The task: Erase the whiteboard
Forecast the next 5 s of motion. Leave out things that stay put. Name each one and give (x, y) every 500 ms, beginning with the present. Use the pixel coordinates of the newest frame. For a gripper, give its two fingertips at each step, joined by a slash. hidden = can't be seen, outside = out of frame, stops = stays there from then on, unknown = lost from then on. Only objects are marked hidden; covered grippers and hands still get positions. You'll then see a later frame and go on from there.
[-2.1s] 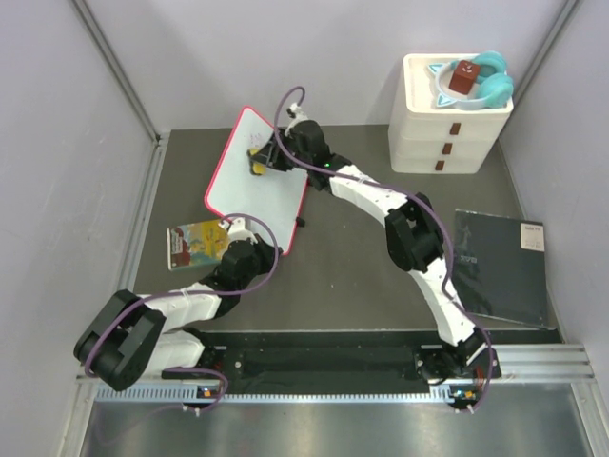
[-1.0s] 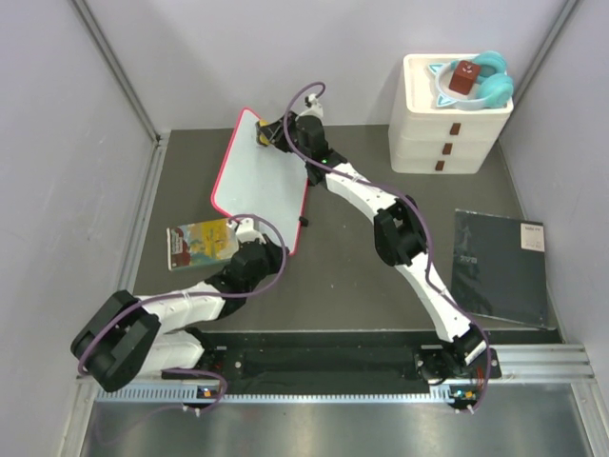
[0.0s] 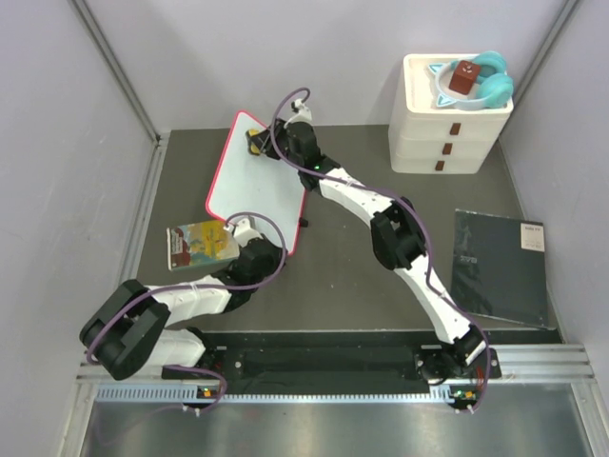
yellow bone-shaped eraser: (253, 142) (257, 136) (258, 138) (245, 150) (248, 144) (266, 141) (258, 147) (257, 152) (278, 163) (292, 180) (299, 194)
robot's left gripper: (283, 253)/(284, 253) (285, 253)/(286, 253) (286, 253)/(287, 253) (289, 258)/(289, 258) (290, 258)/(290, 258) (292, 258)/(292, 258) (292, 259)/(292, 259) (292, 260)/(292, 260) (296, 277)/(296, 277) (296, 284)/(296, 284) (288, 286)/(293, 286)
robot's right gripper: (252, 139)/(257, 140) (260, 131)/(265, 134) (255, 136)/(260, 138) (241, 149)/(246, 149) (246, 140)/(251, 141) (270, 140)/(275, 142) (267, 146)/(272, 147) (247, 148)/(252, 149) (279, 163)/(284, 165) (291, 179)/(296, 181) (298, 192)/(303, 193)

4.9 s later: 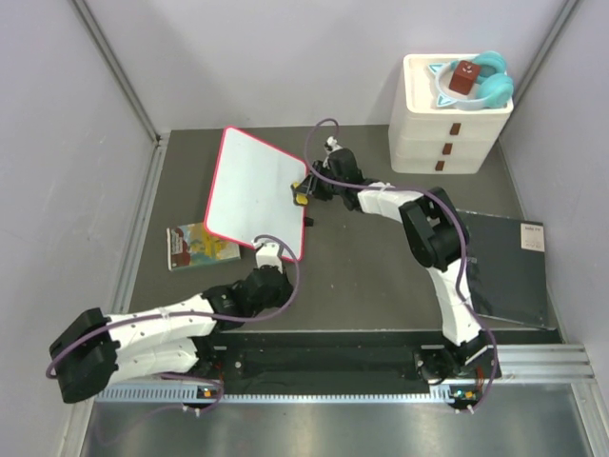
red-framed whiteboard: (257, 194) (257, 194) (257, 194) (257, 194) (255, 196) (245, 205) (243, 209) stops
yellow bone-shaped eraser: (299, 193) (302, 198) (302, 198) (303, 202) (301, 211) (289, 224) (286, 230) (286, 231) (292, 228) (305, 224) (345, 222)
robot's left gripper: (290, 287)/(292, 287) (249, 266)/(270, 262) (212, 261)/(235, 251) (236, 268)/(261, 259) (237, 264)/(263, 254) (225, 258)/(252, 246) (199, 234)/(228, 222) (198, 235)/(229, 224) (215, 239)/(248, 233) (232, 243)/(264, 241) (279, 248)/(311, 255)
robot's right gripper: (297, 191)/(302, 192) (300, 196)/(305, 197) (299, 196)/(304, 198) (300, 200)/(305, 202) (299, 209)/(303, 211) (286, 224)/(290, 226) (285, 228)/(290, 229) (285, 227)/(290, 228) (291, 222)/(296, 224) (300, 219)/(305, 221) (346, 212)/(353, 213)

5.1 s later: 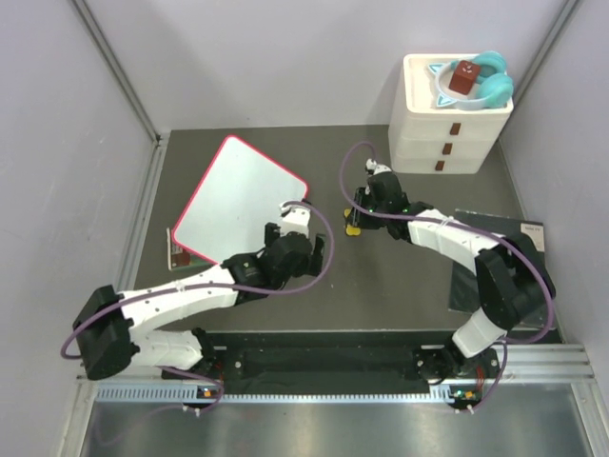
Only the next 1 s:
yellow bone-shaped eraser: (351, 222) (365, 240) (364, 239)
robot's left gripper: (286, 247)/(318, 254) (306, 240)/(338, 247) (301, 239)/(332, 245)
robot's right gripper: (351, 217)/(358, 218) (356, 231)/(380, 231) (373, 226)/(404, 228)

